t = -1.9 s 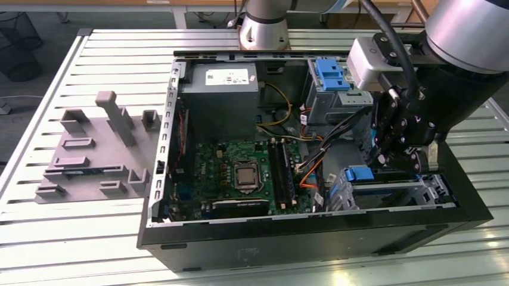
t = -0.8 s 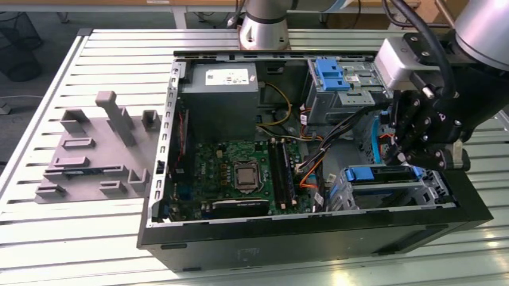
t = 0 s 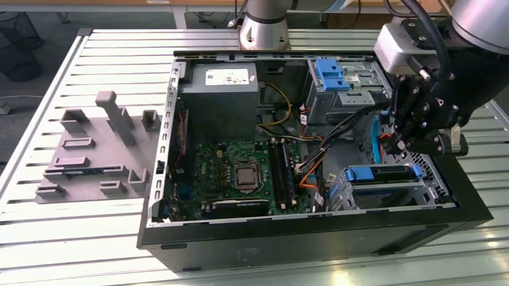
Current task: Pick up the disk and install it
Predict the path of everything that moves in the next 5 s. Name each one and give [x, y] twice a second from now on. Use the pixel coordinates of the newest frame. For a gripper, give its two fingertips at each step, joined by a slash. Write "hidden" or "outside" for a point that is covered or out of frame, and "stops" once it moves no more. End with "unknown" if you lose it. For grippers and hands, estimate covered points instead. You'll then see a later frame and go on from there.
gripper: [392, 150]/[393, 150] [397, 146]/[397, 146] [397, 141]/[397, 141] [396, 138]/[396, 138] [396, 138]/[397, 138] [395, 136]/[398, 142] [395, 135]/[398, 142] [396, 136]/[399, 143] [398, 139]/[401, 146] stops

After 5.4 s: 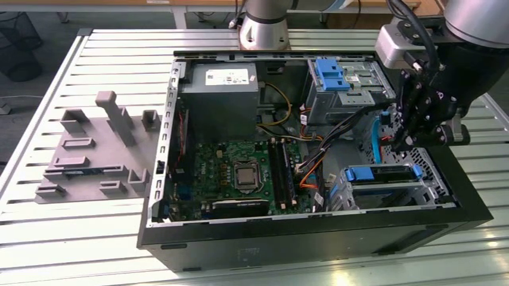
gripper: [400, 144]/[402, 147] [403, 150]/[404, 154] [401, 152]/[403, 156] [400, 156]/[402, 159] [401, 158]/[403, 162] [400, 159]/[402, 163] stops

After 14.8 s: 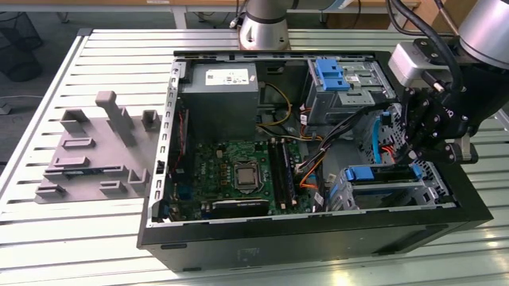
gripper: [403, 160]/[403, 160] [398, 161]/[398, 161] [393, 161]/[393, 161] [397, 156]/[397, 156] [402, 150]/[402, 150] [399, 149]/[400, 150] [401, 146]/[401, 147] [404, 138]/[405, 139] [403, 132]/[403, 132] [397, 129]/[397, 129] [392, 122]/[392, 123]

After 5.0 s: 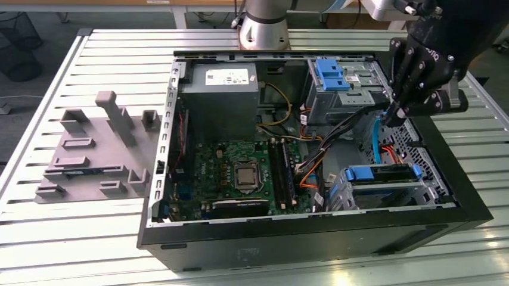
gripper: [392, 122]/[392, 123] [389, 116]/[389, 116] [388, 114]/[388, 114] [388, 113]/[389, 114] [387, 111]/[390, 115] [386, 114]/[389, 118] [385, 114]/[387, 118] [386, 112]/[388, 116] [385, 108]/[390, 116] [384, 110]/[388, 117] [383, 112]/[387, 119]

